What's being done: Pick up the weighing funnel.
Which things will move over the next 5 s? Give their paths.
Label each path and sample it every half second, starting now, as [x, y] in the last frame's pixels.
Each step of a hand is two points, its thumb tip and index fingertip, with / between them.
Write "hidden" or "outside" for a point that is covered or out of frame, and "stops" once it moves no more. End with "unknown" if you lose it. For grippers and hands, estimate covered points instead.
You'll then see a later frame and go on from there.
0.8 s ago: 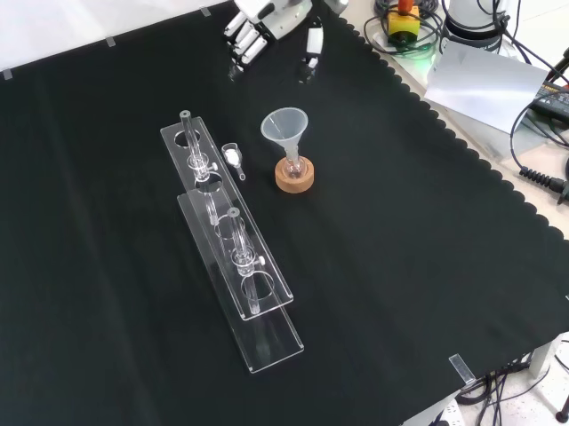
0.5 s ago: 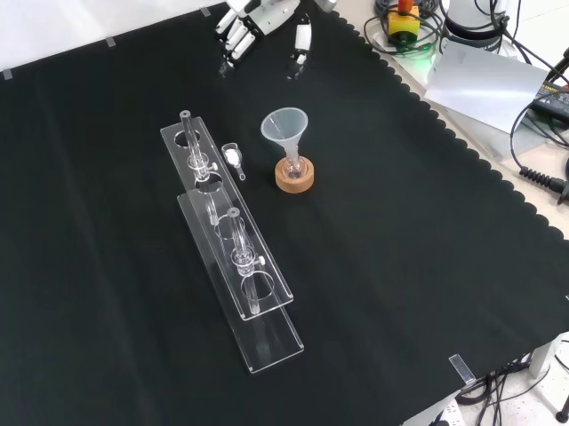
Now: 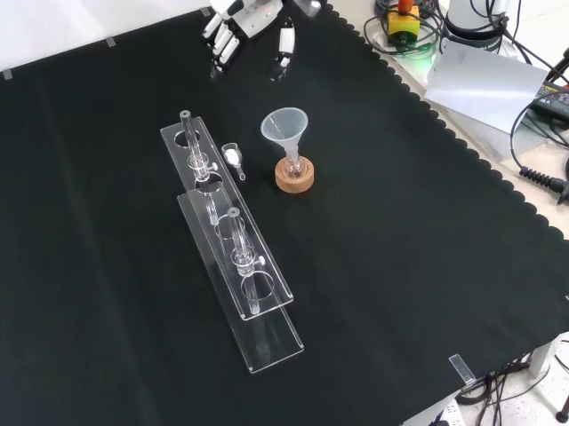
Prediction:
white five-fingered robot hand: [275, 79]/[214, 76] [263, 93]/[204, 94] [256, 111]/[202, 112] [248, 128]/[200, 130] [251, 139]/[208, 141] [251, 145]/[211, 148] [250, 149]/[212, 151] [249, 152]/[213, 155] [248, 154]/[215, 157] [248, 157]/[217, 159] [246, 158]/[217, 159]

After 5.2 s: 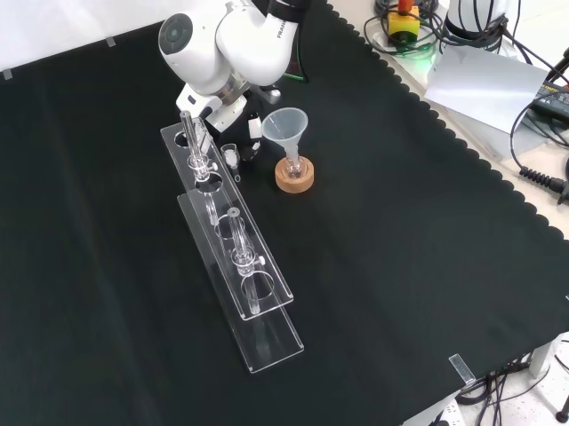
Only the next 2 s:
small glass weighing funnel: [231, 160] [231, 160] [231, 154] [230, 147] [228, 126]
white five-fingered robot hand: [245, 159]/[217, 160] [245, 159]/[218, 160] [245, 153]/[216, 154] [244, 146]/[214, 147] [243, 125]/[212, 127]

